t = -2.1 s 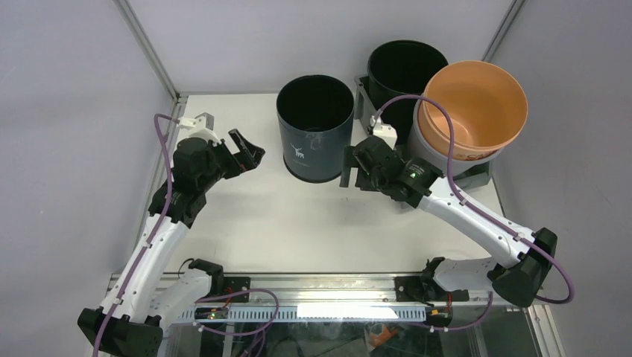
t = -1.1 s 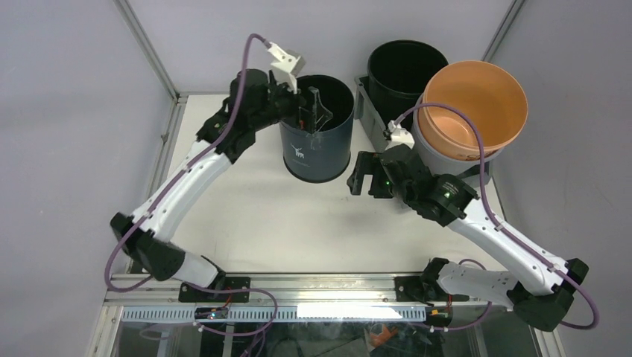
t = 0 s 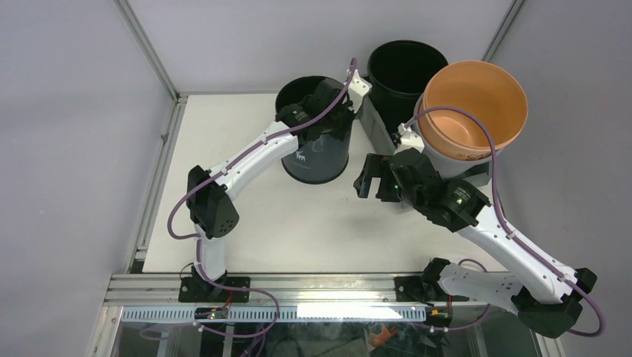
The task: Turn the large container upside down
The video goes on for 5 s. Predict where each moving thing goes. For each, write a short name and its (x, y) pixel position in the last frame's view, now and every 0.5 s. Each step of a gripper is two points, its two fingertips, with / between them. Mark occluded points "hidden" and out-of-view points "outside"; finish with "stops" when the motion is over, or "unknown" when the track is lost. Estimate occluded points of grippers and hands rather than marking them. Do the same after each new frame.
large dark blue bin: (314, 129) (303, 139) (244, 134) (244, 133) (255, 135) (257, 141) (261, 153) (275, 155) (290, 161) (303, 168) (300, 175)
robot's left gripper: (348, 129)/(348, 129) (333, 125)/(333, 125) (228, 98)/(228, 98) (235, 99)/(235, 99) (236, 95)/(236, 95) (234, 100)/(234, 100) (230, 121)/(240, 106) (224, 132)/(239, 116) (221, 134)/(238, 118) (216, 142)/(235, 125) (218, 143)/(237, 128)
robot's right gripper: (356, 183)/(386, 185) (345, 180)/(374, 181) (309, 165)/(329, 168) (290, 166)/(302, 171) (294, 169)/(298, 171) (301, 172)/(301, 172) (304, 161)/(304, 161) (309, 150)/(310, 150) (322, 140)/(322, 140) (286, 152)/(287, 152) (259, 159)/(284, 143)

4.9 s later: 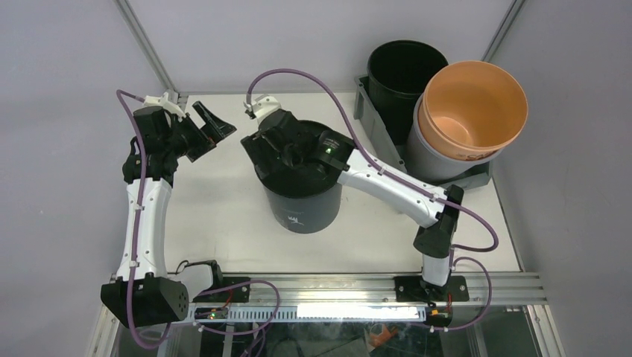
large dark blue bin: (300, 176) (300, 174) (300, 174) (281, 147) (278, 144) (258, 133) (251, 128) (243, 121) (230, 108) (216, 95) (215, 95)
robot's left gripper: (215, 143)/(234, 128) (223, 119)/(246, 116) (269, 111)/(291, 117) (262, 113)/(285, 118) (265, 143)/(287, 147) (248, 145)/(273, 148) (241, 144)/(269, 142) (286, 154)/(314, 154) (261, 134)/(287, 128) (232, 124)/(256, 114) (253, 117)/(279, 110)
robot's right gripper: (258, 161)/(283, 145) (333, 181)/(357, 168) (320, 238)/(340, 230) (293, 174)/(312, 171) (299, 175)/(318, 174) (268, 165)/(286, 162) (274, 174)/(293, 173) (306, 208)/(327, 204) (314, 207)/(335, 204) (312, 203)/(333, 200) (305, 196)/(326, 193)

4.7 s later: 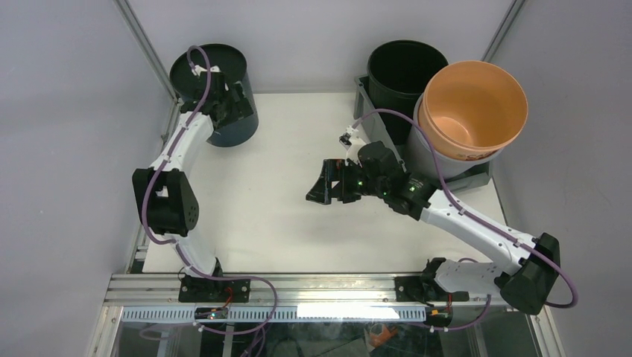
large dark blue bin: (215, 95) (215, 95) (215, 95) (197, 92) (193, 92) (187, 91) stops
robot's left gripper: (224, 123)/(249, 112) (283, 117)/(309, 116) (275, 104)/(300, 104) (244, 106)/(268, 102) (240, 108)/(264, 104) (228, 106)/(253, 102) (257, 105)/(283, 103) (311, 145)/(336, 149) (321, 163)/(345, 165) (383, 135)/(401, 132) (399, 155)/(414, 151)
robot's right gripper: (307, 197)/(328, 194) (305, 195)/(326, 192) (300, 197)/(321, 195) (300, 197)/(321, 194) (299, 197)/(321, 194) (317, 147)/(345, 139) (385, 101)/(424, 105) (428, 102)/(451, 104) (423, 106)/(434, 105) (422, 110)/(423, 110) (425, 115)/(426, 115)

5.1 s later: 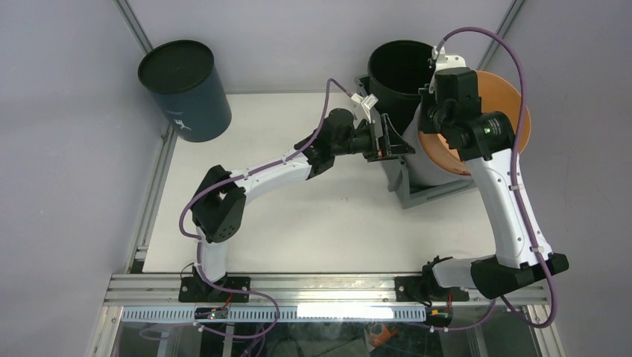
robot's left gripper: (398, 156)/(415, 150) (402, 154)/(420, 149) (403, 149)/(419, 144) (417, 143)/(418, 142) (421, 141)/(423, 140) (422, 141)/(423, 140) (419, 144)/(421, 143) stops

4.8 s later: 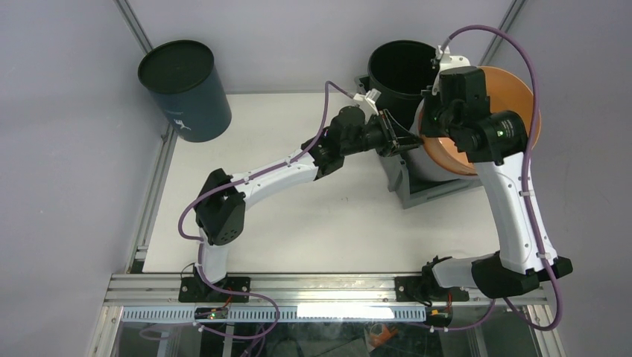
orange bucket: (480, 121) (462, 118) (448, 116) (448, 117) (467, 111) (478, 106) (480, 106) (474, 109) (467, 108) (462, 107) (456, 109)
light grey bucket: (453, 137) (448, 134) (444, 131) (444, 132) (454, 132) (458, 130) (458, 130) (456, 132) (452, 132) (447, 131) (443, 130)
robot's left gripper: (418, 142)/(420, 141) (406, 146)/(407, 144) (404, 146)/(405, 145) (381, 154)/(401, 144) (370, 131)/(394, 127) (380, 142)/(406, 147) (375, 143)/(402, 151) (370, 148)/(397, 156) (368, 143)/(394, 152) (366, 133)/(393, 145) (382, 109)/(402, 141)
robot's right gripper: (423, 121)/(424, 121) (397, 127)/(421, 127) (470, 99)/(507, 113) (460, 104)/(498, 119) (468, 102)/(504, 121) (501, 102)/(535, 130) (519, 118)/(541, 150) (502, 130)/(508, 141) (500, 138)/(500, 139) (499, 127)/(500, 128) (491, 135)/(491, 137)

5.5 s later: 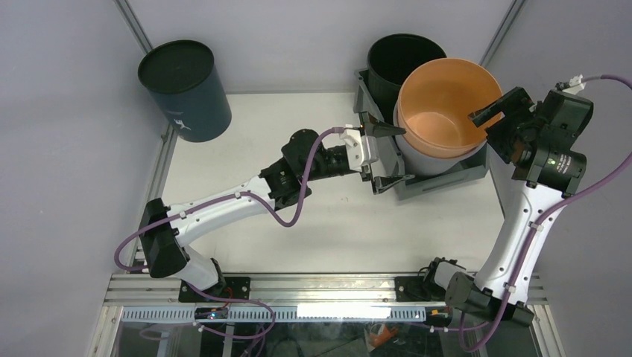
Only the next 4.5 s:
orange bucket: (449, 109) (449, 109) (449, 109) (449, 109) (451, 109) (457, 112) (458, 114) stops
robot's left gripper: (405, 131)/(414, 172) (376, 110)/(399, 134) (373, 137)/(389, 131) (389, 145)/(399, 135) (396, 152)/(403, 144) (402, 147)/(407, 139) (409, 143)/(413, 137) (410, 145)/(413, 140) stops
robot's right gripper: (472, 116)/(490, 139) (482, 120)/(503, 142) (448, 106)/(471, 111) (401, 131)/(423, 122) (407, 130)/(420, 125) (412, 130)/(414, 129) stops

